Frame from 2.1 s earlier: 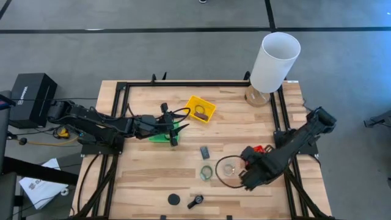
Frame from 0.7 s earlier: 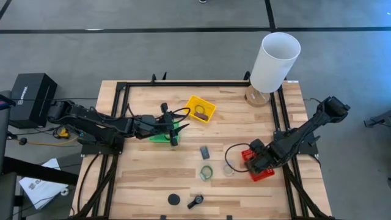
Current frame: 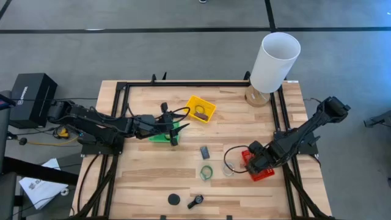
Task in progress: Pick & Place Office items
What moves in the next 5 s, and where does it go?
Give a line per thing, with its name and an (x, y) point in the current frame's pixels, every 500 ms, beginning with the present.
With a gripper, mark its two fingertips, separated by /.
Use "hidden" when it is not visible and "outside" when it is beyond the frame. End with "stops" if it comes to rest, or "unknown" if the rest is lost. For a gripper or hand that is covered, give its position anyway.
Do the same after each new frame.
robot's left gripper: (187, 116)/(189, 123) (187, 115)/(189, 122) (187, 115)/(190, 122) (188, 115)/(190, 122) (188, 114)/(190, 122) (188, 115)/(190, 121) (191, 140)/(189, 148) (183, 166)/(179, 173) (179, 190)/(172, 200) (182, 193)/(173, 206) (181, 196)/(172, 209)
robot's right gripper: (255, 165)/(260, 160) (256, 174)/(261, 170) (253, 173)/(258, 169) (242, 173)/(246, 169) (234, 165)/(234, 158) (239, 157)/(237, 149) (230, 146)/(229, 140) (219, 132)/(220, 126) (208, 135)/(209, 129) (204, 137)/(205, 131) (204, 137)/(205, 131)

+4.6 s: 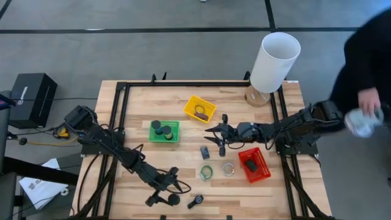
round black container: (174, 199) (174, 199) (174, 199) (176, 197) (180, 182) (178, 152) (176, 122) (171, 125) stops
robot's left gripper: (182, 193)/(172, 207) (181, 196)/(173, 209) (180, 199)/(172, 209) (180, 198)/(174, 206) (185, 182)/(179, 191) (184, 137)/(182, 147) (180, 117)/(180, 126) (174, 121)/(176, 129) (171, 119)/(174, 129) (170, 114)/(172, 124) (172, 126)/(171, 137)
robot's right gripper: (204, 137)/(205, 131) (204, 137)/(205, 131) (204, 137)/(205, 131) (204, 137)/(205, 131) (204, 137)/(205, 131) (204, 137)/(205, 132) (205, 138)/(205, 132) (205, 138)/(205, 132) (205, 136)/(205, 130) (206, 140)/(206, 134) (209, 157)/(208, 151)

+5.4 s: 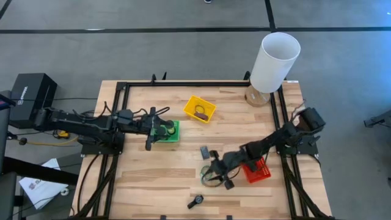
green tape roll: (206, 172) hidden hidden hidden hidden hidden hidden (199, 109) stops
robot's right gripper: (208, 180)/(205, 174) (207, 179)/(205, 174) (201, 171)/(201, 170) (198, 124)/(199, 124) (200, 109)/(200, 109) (199, 109)/(200, 107) (199, 115)/(201, 109) (204, 132)/(208, 125) (201, 157)/(207, 151) stops

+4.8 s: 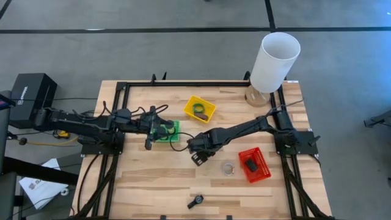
robot's right gripper: (203, 157)/(209, 152) (202, 154)/(208, 150) (199, 151)/(206, 147) (201, 154)/(207, 149) (202, 153)/(208, 148) (203, 152)/(206, 148) (212, 154)/(214, 149) (226, 159)/(227, 153) (248, 168)/(250, 162) (254, 169)/(257, 165) (248, 167)/(255, 160)

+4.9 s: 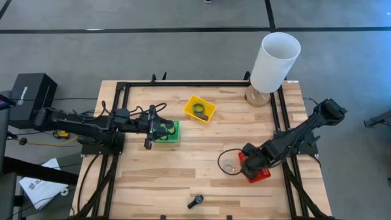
robot's right gripper: (249, 168)/(255, 161) (236, 168)/(241, 161) (225, 174)/(227, 167) (225, 180)/(225, 175) (225, 178)/(225, 174) (224, 177)/(225, 173) (224, 177)/(225, 173) (222, 177)/(224, 173) (220, 175)/(222, 171) (216, 176)/(218, 171) (209, 167)/(209, 167)

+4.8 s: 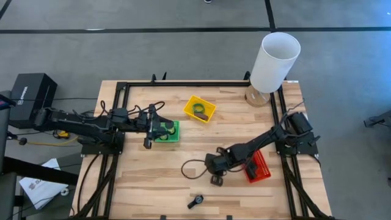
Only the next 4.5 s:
robot's right gripper: (212, 172)/(212, 168) (199, 154)/(199, 153) (195, 141)/(195, 141) (199, 113)/(199, 113) (201, 107)/(201, 106) (200, 104)/(200, 104) (197, 104)/(197, 104) (197, 109)/(198, 108) (202, 109)/(202, 109) (202, 109)/(204, 108)

